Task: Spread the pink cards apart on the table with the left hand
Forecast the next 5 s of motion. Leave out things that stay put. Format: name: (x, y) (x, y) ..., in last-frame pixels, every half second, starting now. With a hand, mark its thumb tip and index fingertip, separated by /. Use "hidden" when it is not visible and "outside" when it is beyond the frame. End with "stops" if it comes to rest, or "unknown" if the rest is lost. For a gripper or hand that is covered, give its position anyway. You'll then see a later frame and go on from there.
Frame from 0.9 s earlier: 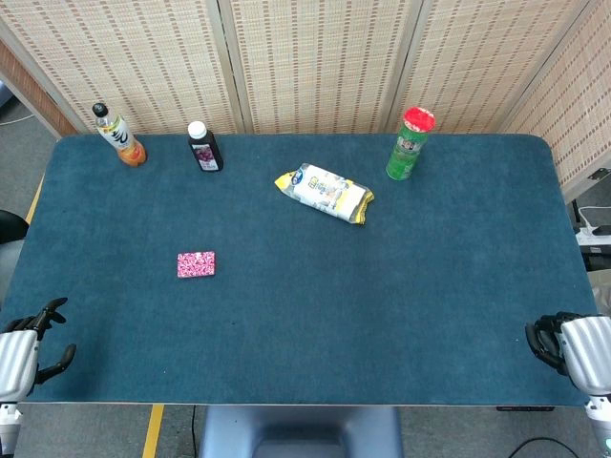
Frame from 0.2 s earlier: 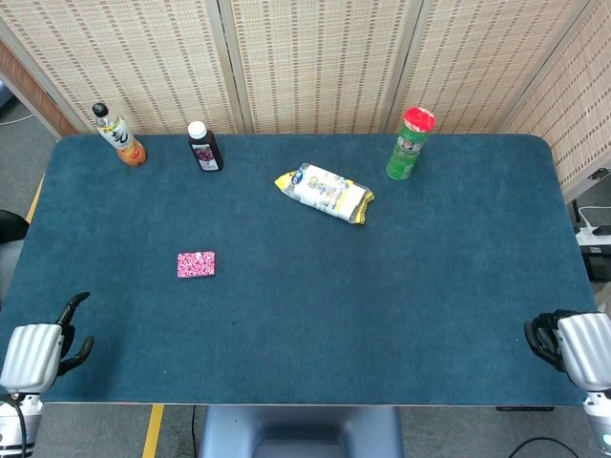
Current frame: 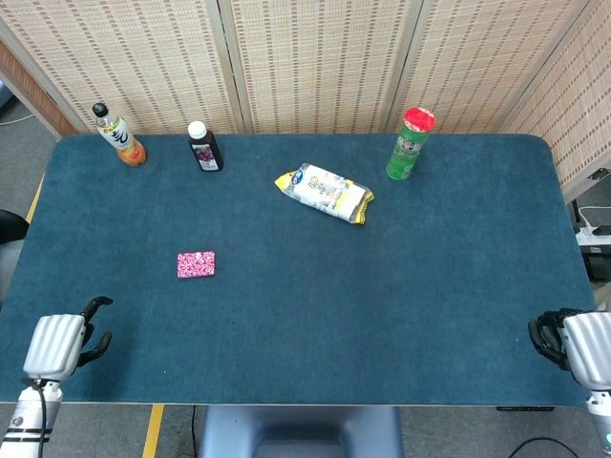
pink patterned card: (196, 264) (196, 264) (196, 264) (196, 264) (196, 264) (196, 263) (196, 263) (196, 263) (196, 263) (187, 266) (144, 278)
left robot hand: (110, 333)/(113, 302) (159, 299)/(164, 268) (186, 281)/(188, 253) (192, 276)/(193, 249) (195, 275)/(196, 248) (196, 274)/(197, 249) (196, 274)/(197, 249) (197, 274)/(197, 249) (197, 274)/(197, 249) (187, 278)/(190, 251) (144, 290)/(146, 263)

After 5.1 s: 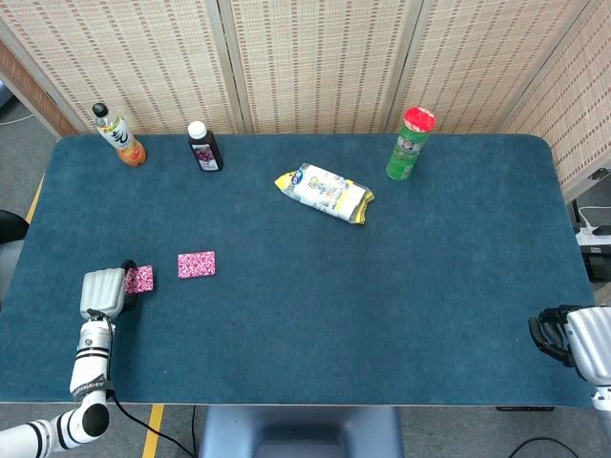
pink patterned card: (197, 264) (197, 264) (197, 264) (197, 264) (197, 264) (197, 264) (197, 265) (196, 266) (177, 285) (147, 319) (140, 328)
left robot hand: (134, 293)/(136, 266) (136, 297)/(136, 268) (156, 291)/(157, 256) (184, 283)/(189, 249) (198, 277)/(203, 247) (200, 276)/(202, 249) (199, 275)/(200, 250) (198, 277)/(200, 251) (178, 298)/(180, 271) (149, 332)/(150, 304) (144, 342)/(144, 311)

